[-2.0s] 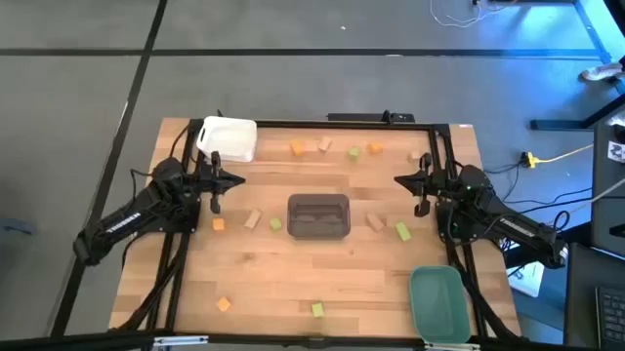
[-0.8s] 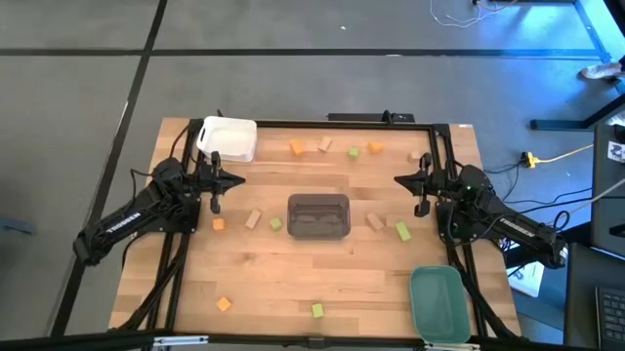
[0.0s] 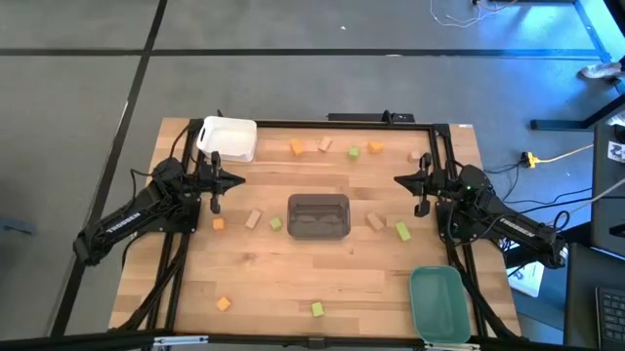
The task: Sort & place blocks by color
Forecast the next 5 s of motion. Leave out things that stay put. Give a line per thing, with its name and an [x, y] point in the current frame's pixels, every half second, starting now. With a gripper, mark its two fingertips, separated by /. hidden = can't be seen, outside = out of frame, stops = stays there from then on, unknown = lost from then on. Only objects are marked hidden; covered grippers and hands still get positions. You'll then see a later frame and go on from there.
robot's left gripper: [246, 180]/[246, 180] [246, 180]/[246, 180] [235, 177]/[235, 177] [235, 174]/[236, 182] [235, 178]/[240, 185] [219, 198]/[223, 205] [213, 207]/[223, 212] [216, 216]/[225, 224] [218, 221]/[223, 231] stops

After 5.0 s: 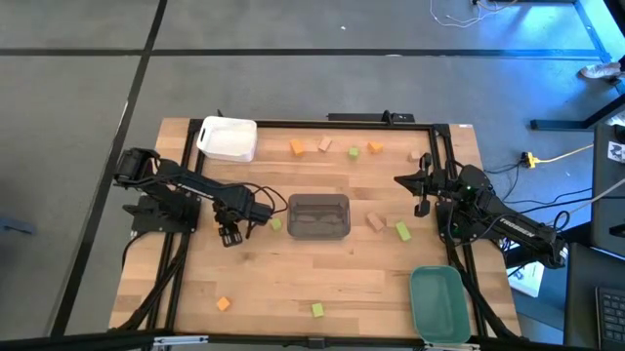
orange cube: [219, 224] hidden hidden hidden hidden hidden hidden [246, 137] hidden [246, 137] [246, 137]
robot's left gripper: [217, 217]/[220, 228] [213, 218]/[215, 230] [217, 223]/[219, 229] [241, 180]/[245, 186] [240, 135]/[246, 138] [239, 135]/[245, 138] [239, 133]/[248, 139] [263, 137]/[269, 146] [271, 169]/[275, 180] [267, 178]/[272, 190] [266, 172]/[270, 185]
robot's right gripper: [394, 178]/[394, 178] [394, 178]/[394, 178] [394, 178]/[394, 178] [394, 178]/[394, 178] [394, 178]/[394, 178] [394, 178]/[394, 178] [394, 178]/[394, 178] [394, 178]/[394, 178] [394, 183]/[394, 183] [412, 185]/[412, 185] [423, 185]/[423, 185]

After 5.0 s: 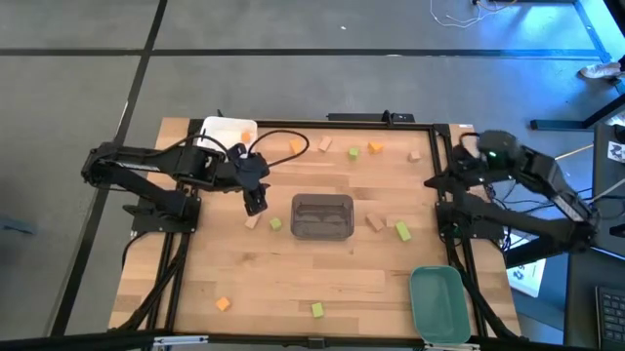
robot's left gripper: [266, 172]/[270, 185] [259, 167]/[263, 180] [255, 167]/[259, 180] [255, 169]/[259, 182] [255, 169]/[259, 182] [256, 170]/[259, 183] [256, 170]/[259, 183] [256, 175]/[259, 188] stops
robot's right gripper: [423, 185]/[423, 185] [404, 189]/[404, 189] [393, 191]/[393, 191] [389, 194]/[390, 194] [387, 196]/[388, 195] [386, 196]/[389, 195] [387, 198]/[390, 196] [387, 205]/[393, 202] [373, 218]/[380, 214] [372, 221]/[378, 216] [370, 223]/[376, 218]

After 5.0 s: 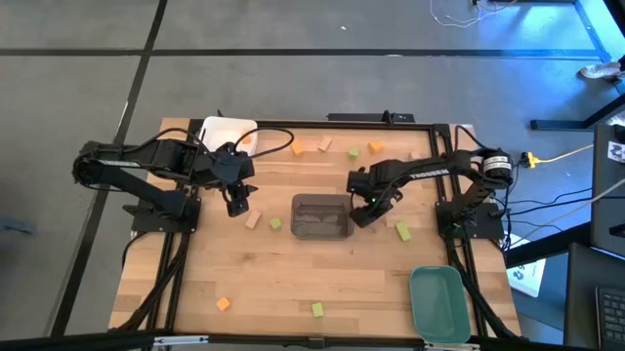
robot's right gripper: [370, 223]/[376, 218] [368, 227]/[373, 222] [368, 229]/[374, 225] [369, 228]/[373, 223] [368, 228]/[374, 222] [367, 230]/[374, 224] [370, 235]/[376, 227] [366, 231]/[371, 223] [364, 228]/[368, 222] [344, 218]/[347, 211] [325, 226]/[327, 220]

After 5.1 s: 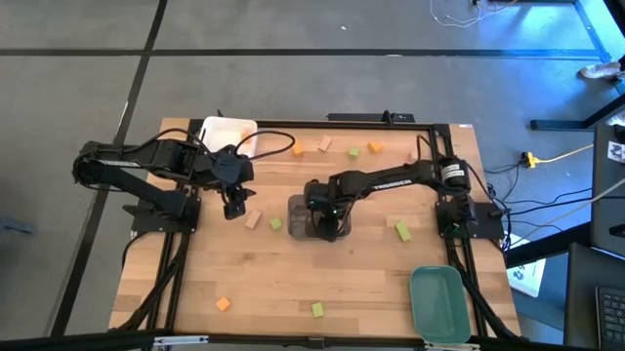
long wooden block: [253, 218] [253, 218] [253, 218] [253, 218] hidden hidden hidden [288, 206] [303, 207] hidden hidden
robot's left gripper: [254, 180]/[256, 193] [254, 180]/[256, 193] [252, 184]/[257, 194] [243, 203]/[252, 209] [249, 210]/[257, 215] [250, 218]/[257, 224] [260, 218]/[264, 222] [282, 206]/[284, 212] [312, 213]/[313, 218] [317, 215]/[319, 221] [315, 213]/[317, 221]
robot's right gripper: [325, 227]/[327, 221] [323, 230]/[327, 218] [313, 210]/[317, 195] [311, 189]/[313, 172] [318, 203]/[315, 186] [318, 203]/[315, 185] [319, 203]/[316, 186] [337, 198]/[333, 180] [342, 199]/[338, 181] stops

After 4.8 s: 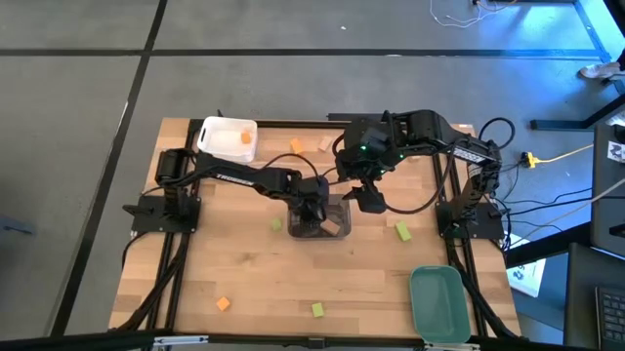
green cube: [275, 224] [275, 224] [275, 224] hidden hidden hidden hidden hidden [282, 209] [285, 211] [289, 208]
robot's left gripper: [316, 213]/[318, 221] [298, 200]/[301, 210] [272, 207]/[276, 216] [272, 217]/[276, 225] [273, 218]/[277, 226] [275, 220]/[279, 228] [275, 226]/[278, 232] [267, 218]/[269, 224] [283, 210]/[283, 216] [288, 213]/[285, 219] [292, 210]/[289, 215]
robot's right gripper: [343, 200]/[339, 182] [347, 197]/[343, 178] [348, 197]/[344, 178] [349, 197]/[344, 178] [349, 197]/[344, 178] [349, 197]/[344, 179] [350, 197]/[346, 179] [351, 198]/[345, 180] [328, 202]/[323, 184] [305, 215]/[295, 198] [297, 216]/[286, 199]

